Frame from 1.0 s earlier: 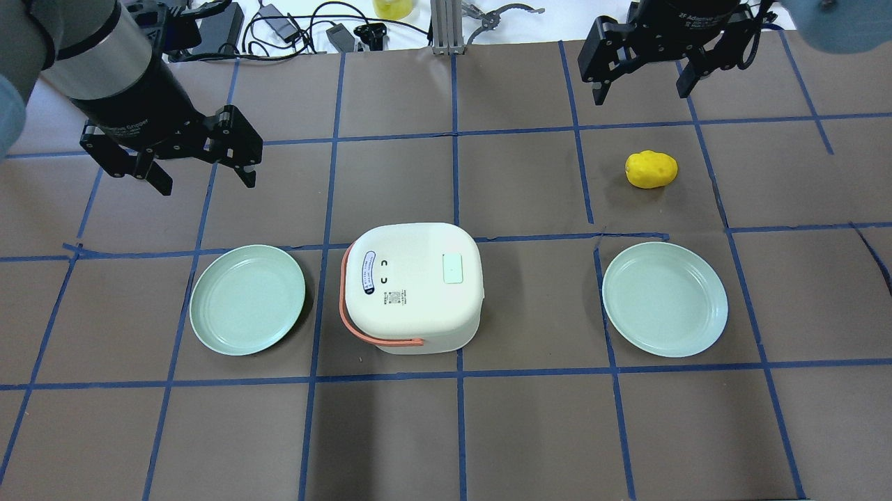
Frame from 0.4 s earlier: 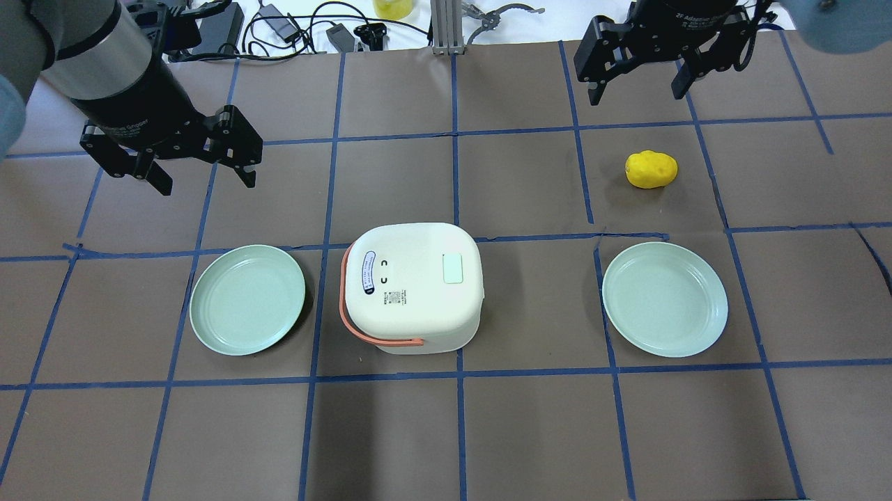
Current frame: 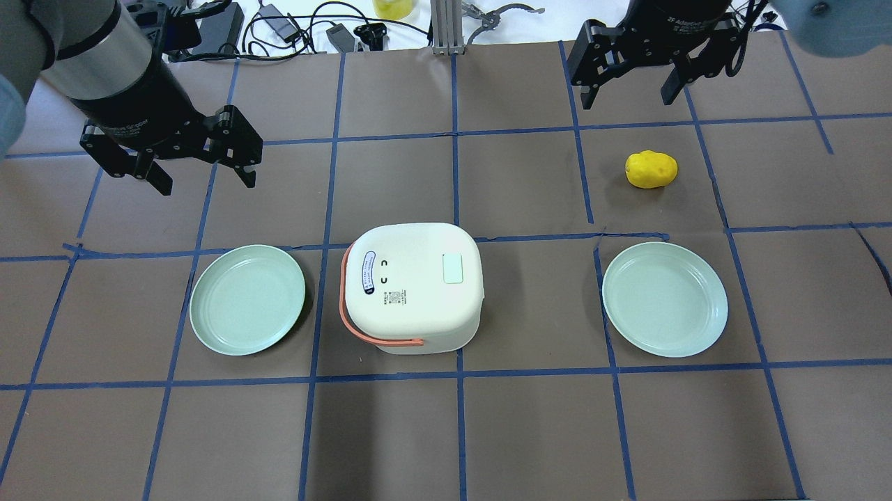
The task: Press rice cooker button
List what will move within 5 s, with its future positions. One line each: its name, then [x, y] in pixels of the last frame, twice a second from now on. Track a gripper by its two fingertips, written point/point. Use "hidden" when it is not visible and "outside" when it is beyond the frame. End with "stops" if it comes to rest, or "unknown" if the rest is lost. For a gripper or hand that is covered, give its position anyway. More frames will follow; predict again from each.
robot's right gripper: [587, 103]/[661, 99] [530, 162]/[572, 161] [488, 226]/[494, 226] [466, 251]/[467, 251] [456, 261]/[456, 261] [456, 266]/[456, 266] [456, 266]/[456, 266] [456, 266]/[456, 266] [456, 265]/[456, 265] [448, 230]/[479, 232] [487, 158]/[560, 162]

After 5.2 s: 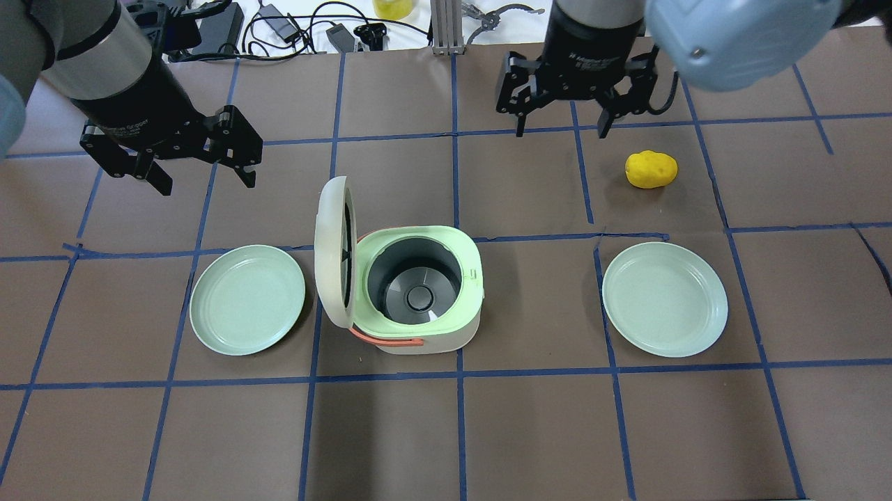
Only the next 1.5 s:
robot's right gripper: [521, 131]/[597, 133] [598, 84]/[678, 81] [614, 83]/[694, 79] [617, 86]/[698, 81]

